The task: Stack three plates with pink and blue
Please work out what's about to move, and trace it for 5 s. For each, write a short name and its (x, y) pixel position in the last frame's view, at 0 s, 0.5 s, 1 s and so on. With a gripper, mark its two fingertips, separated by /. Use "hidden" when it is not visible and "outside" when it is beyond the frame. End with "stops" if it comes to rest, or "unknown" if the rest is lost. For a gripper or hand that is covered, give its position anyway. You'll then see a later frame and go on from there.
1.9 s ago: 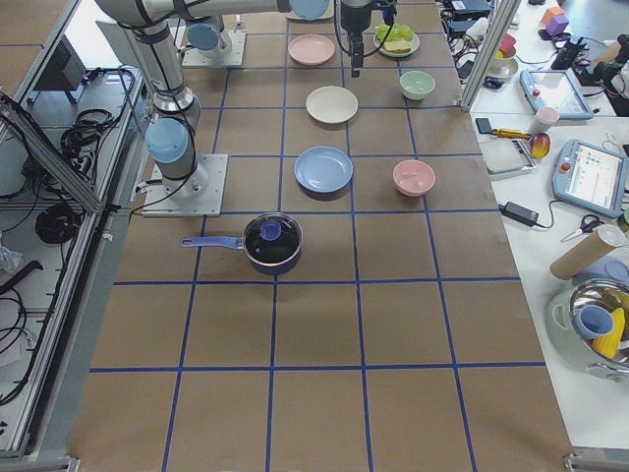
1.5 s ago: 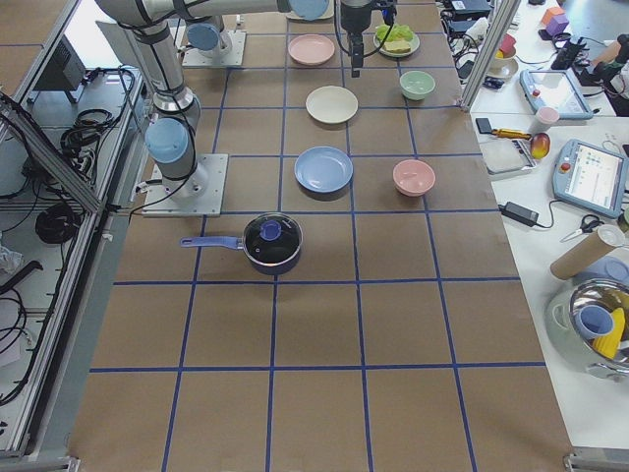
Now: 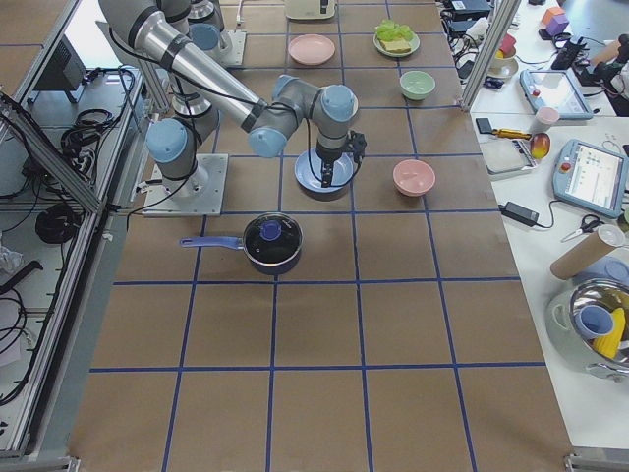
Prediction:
blue plate: (323, 169) (323, 169) (323, 169) (324, 169) (327, 166) (330, 163) (333, 159) (337, 156) (340, 153) (343, 151) (345, 149)
pink plate: (312, 49) (312, 49) (312, 49) (312, 49) (312, 49) (312, 49) (312, 49) (312, 49) (315, 48) (322, 43) (329, 41)
robot's left gripper: (322, 1)/(323, 13) (317, 17)/(318, 29) (311, 27)/(315, 39) (310, 39)/(314, 51) (311, 49)/(314, 60) (312, 55)/(314, 63) (314, 59)/(315, 66) (314, 62)/(315, 65) (314, 63)/(314, 63) (318, 58)/(318, 59) (328, 50)/(328, 51)
robot's right gripper: (326, 162)/(325, 186) (319, 173)/(317, 197) (320, 179)/(319, 202) (320, 185)/(320, 200) (321, 191)/(321, 192) (327, 186)/(327, 187) (335, 180)/(335, 181) (338, 177)/(337, 178) (340, 174)/(340, 176) (344, 172)/(344, 174) (346, 172)/(346, 173)

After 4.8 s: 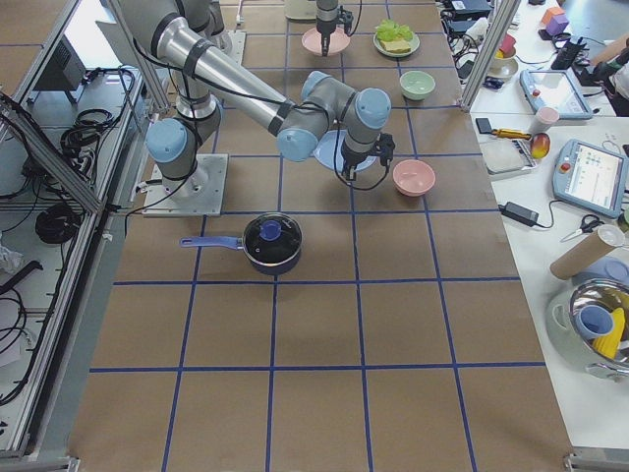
pink plate: (326, 40) (334, 42) (342, 45) (344, 52) (344, 62) (344, 71) hidden hidden hidden hidden hidden
robot's left gripper: (324, 54)/(324, 54) (335, 50)/(335, 50) (345, 55)/(345, 56) (350, 69)/(350, 70) (349, 81)/(349, 82) (349, 89)/(349, 90) (348, 101)/(348, 101) (345, 108)/(345, 108) stops

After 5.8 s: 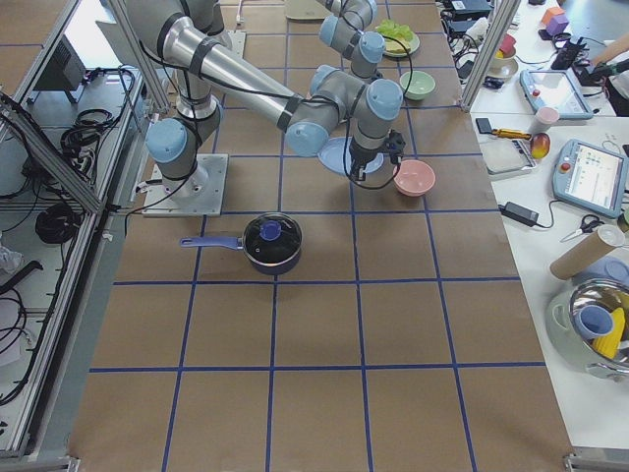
blue plate: (351, 155) (351, 155) (353, 150) (355, 133) (354, 119) (350, 106) (345, 94) (341, 92) (337, 95) (333, 99) (332, 100)
robot's left gripper: (341, 106)/(346, 115) (345, 83)/(355, 102) (357, 49)/(364, 67) (367, 17)/(369, 34) outside/(360, 6) outside outside outside stops
robot's right gripper: (353, 176)/(353, 177) (353, 176)/(353, 177) (355, 172)/(355, 173) (358, 151)/(358, 152) (356, 131)/(356, 132) (351, 113)/(351, 114) (345, 102)/(344, 103) (339, 100)/(339, 100) (333, 104)/(333, 105) (332, 103)/(332, 106) (349, 90)/(348, 107)

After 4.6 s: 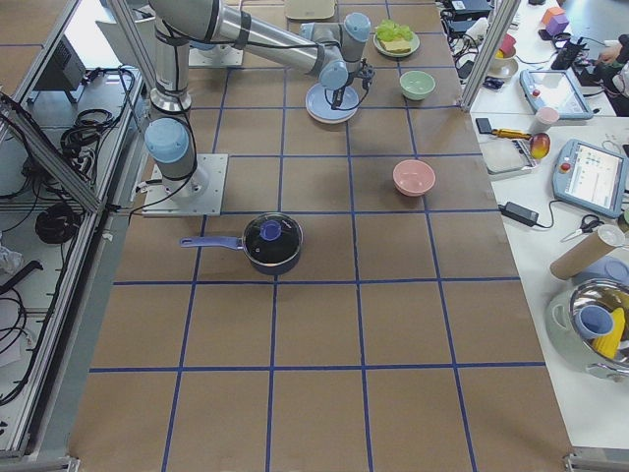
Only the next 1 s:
robot's right gripper: (334, 100)/(334, 107) (356, 86)/(356, 105) (375, 73)/(380, 93)

